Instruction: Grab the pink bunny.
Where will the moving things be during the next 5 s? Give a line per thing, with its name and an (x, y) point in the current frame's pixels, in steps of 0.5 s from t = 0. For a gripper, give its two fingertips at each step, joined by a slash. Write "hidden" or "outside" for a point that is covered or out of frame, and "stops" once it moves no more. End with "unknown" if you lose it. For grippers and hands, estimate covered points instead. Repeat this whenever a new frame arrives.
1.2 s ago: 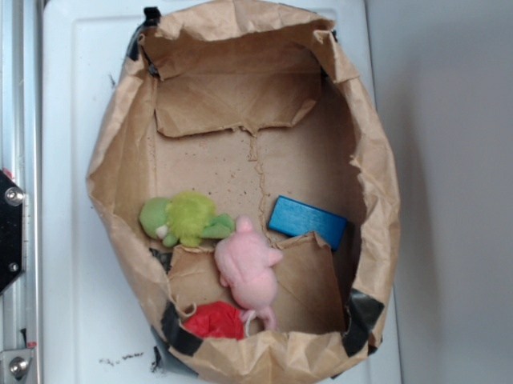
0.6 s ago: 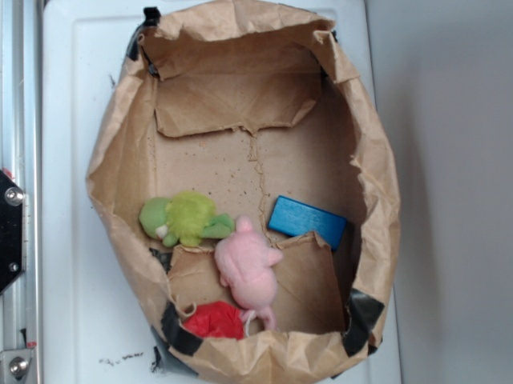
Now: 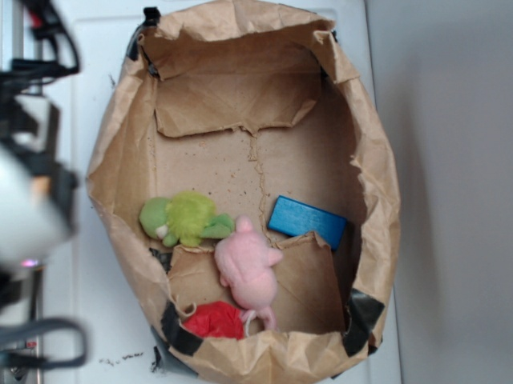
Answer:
pink plush bunny: (248, 270) (248, 270) (248, 270) (248, 271) (248, 272) (248, 273) (250, 274) (250, 281) (245, 286) (263, 287) (277, 289)
black robot gripper: outside (172, 262)/(204, 178) (242, 266)/(291, 192) (231, 267)/(290, 208) (216, 272)/(285, 228) (207, 275)/(283, 244) (220, 268)/(293, 242) (206, 273)/(277, 248) (196, 278)/(265, 256) (223, 277)/(285, 256) (244, 276)/(295, 258)

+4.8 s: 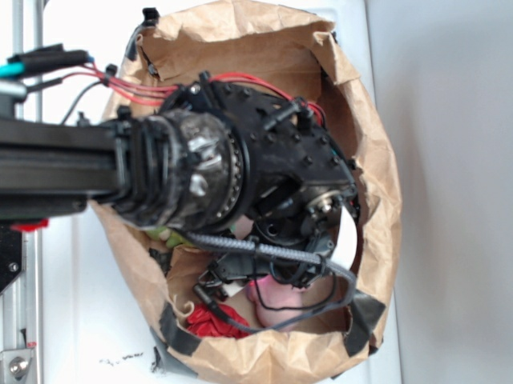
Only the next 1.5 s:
pink plush bunny: (273, 288) (279, 292) (267, 302) (277, 283)
black robot gripper: (239, 276)/(297, 256) (247, 278)/(290, 262) (232, 286)/(277, 270) (242, 264)/(286, 248)

